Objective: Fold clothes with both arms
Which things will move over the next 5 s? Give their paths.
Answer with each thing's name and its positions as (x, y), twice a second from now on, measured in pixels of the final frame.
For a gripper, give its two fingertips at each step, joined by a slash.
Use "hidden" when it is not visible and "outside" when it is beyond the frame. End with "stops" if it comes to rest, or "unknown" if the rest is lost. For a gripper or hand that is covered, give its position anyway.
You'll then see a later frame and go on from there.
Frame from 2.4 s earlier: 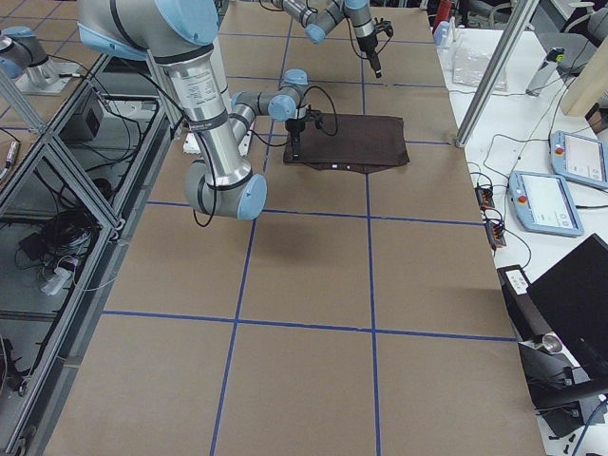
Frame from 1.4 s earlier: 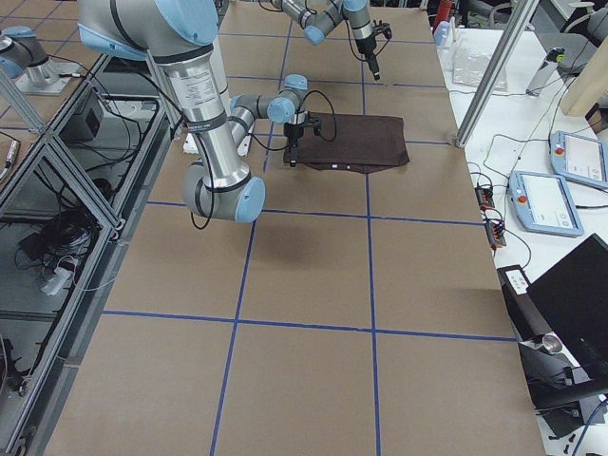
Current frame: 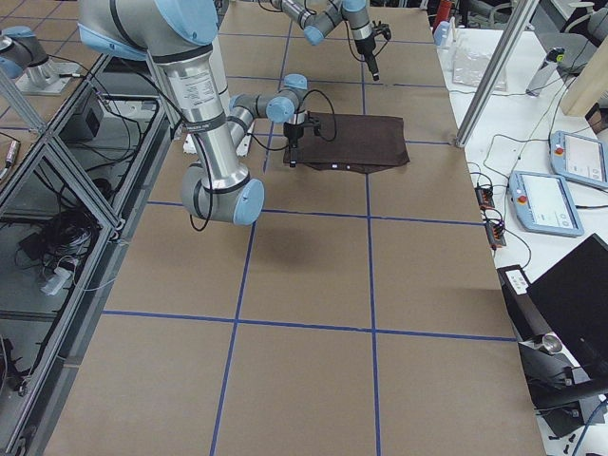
robot's right gripper: (291, 155)/(292, 167) (290, 152)/(292, 165) (288, 155)/(290, 168) (293, 164)/(294, 177) (296, 168)/(297, 181) (300, 153)/(303, 167) (300, 151)/(303, 165) (298, 153)/(301, 167) (297, 154)/(299, 168) (298, 159)/(300, 172) (301, 169)/(303, 183)

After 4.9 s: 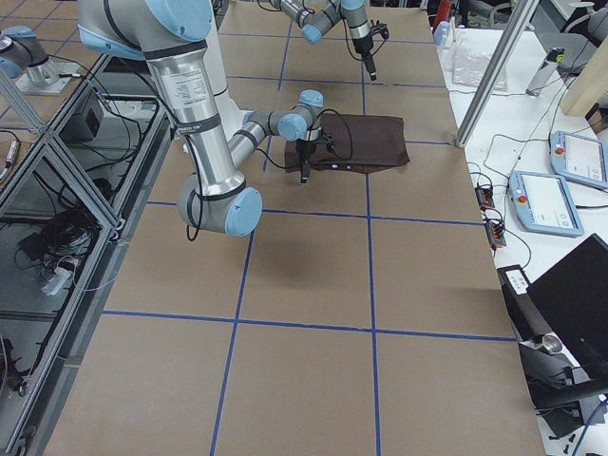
robot's right gripper: (301, 168)/(303, 182) (304, 166)/(306, 181) (312, 145)/(317, 160) (321, 144)/(327, 160) (324, 153)/(327, 162) (325, 156)/(327, 159) (327, 159)/(327, 159) (325, 169)/(325, 169) (319, 171)/(321, 179) (333, 153)/(337, 170) (351, 157)/(357, 171)

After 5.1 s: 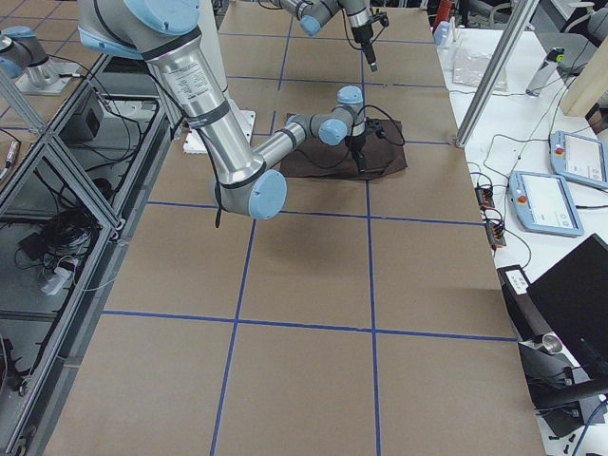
robot's left gripper: (370, 65)/(374, 72) (370, 62)/(374, 69) (370, 61)/(374, 68) (370, 62)/(373, 69) (345, 74)/(352, 79) (308, 97)/(317, 103) (290, 108)/(298, 115) (289, 110)/(296, 117) (289, 110)/(296, 117) (290, 112)/(295, 118) (292, 115)/(293, 117)
robot's right gripper: (354, 159)/(361, 173) (365, 169)/(373, 183) (372, 172)/(381, 186) (379, 173)/(388, 187) (370, 155)/(377, 173) (350, 144)/(351, 165) (338, 139)/(339, 159) stops

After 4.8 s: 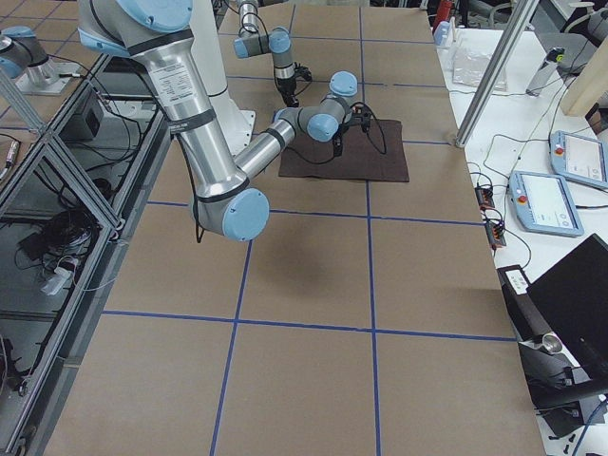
robot's right gripper: (335, 135)/(336, 155) (334, 136)/(335, 156) (325, 132)/(321, 151) (307, 140)/(296, 156) (299, 150)/(286, 164) (294, 156)/(281, 169) (290, 158)/(277, 171) (289, 158)/(279, 168) (285, 161)/(282, 164) stops

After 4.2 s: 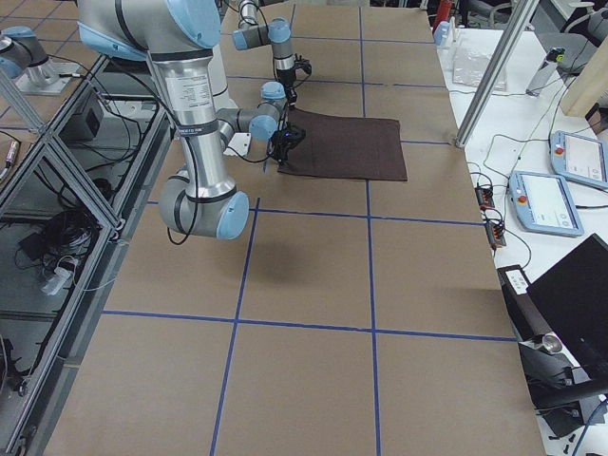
robot's left gripper: (292, 110)/(292, 110) (292, 110)/(292, 110) (292, 109)/(293, 110) (293, 109)/(293, 109) (293, 109)/(293, 109) (293, 109)/(293, 109) (293, 109)/(293, 109) (293, 109)/(293, 109) (293, 109)/(293, 109) (290, 103)/(290, 103) (269, 96)/(269, 96)
robot's right gripper: (285, 160)/(281, 164) (283, 161)/(282, 162) (286, 158)/(278, 165) (287, 156)/(274, 169) (286, 157)/(274, 169) (285, 158)/(275, 168) (285, 157)/(275, 167) (283, 158)/(279, 162) (284, 156)/(284, 157) (285, 148)/(284, 148) (269, 139)/(269, 139)

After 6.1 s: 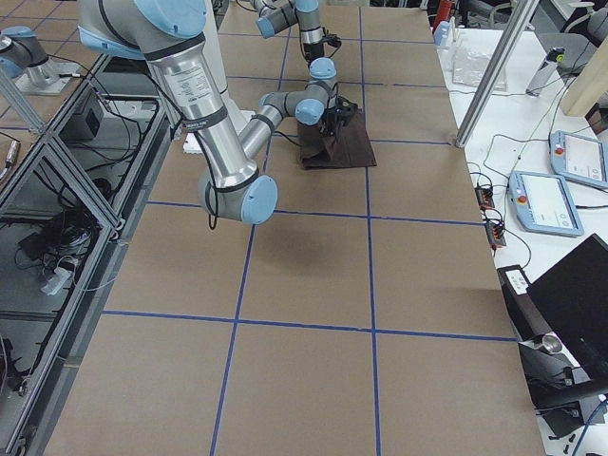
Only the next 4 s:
dark brown shirt: (335, 136) (344, 138) (352, 139) stops
robot's left gripper: (317, 90)/(317, 90) (358, 101)/(358, 101) (375, 96)/(380, 101) (378, 78)/(384, 86) (379, 29)/(379, 39) outside/(363, 1) outside/(355, 1) outside/(350, 2) outside/(346, 4)
robot's right gripper: (330, 135)/(329, 135) (371, 144)/(371, 145) (392, 145)/(387, 156) (412, 158)/(408, 176) (422, 218)/(428, 241) (385, 289)/(391, 321) (360, 292)/(364, 326) (351, 268)/(352, 301) (342, 281)/(341, 314)

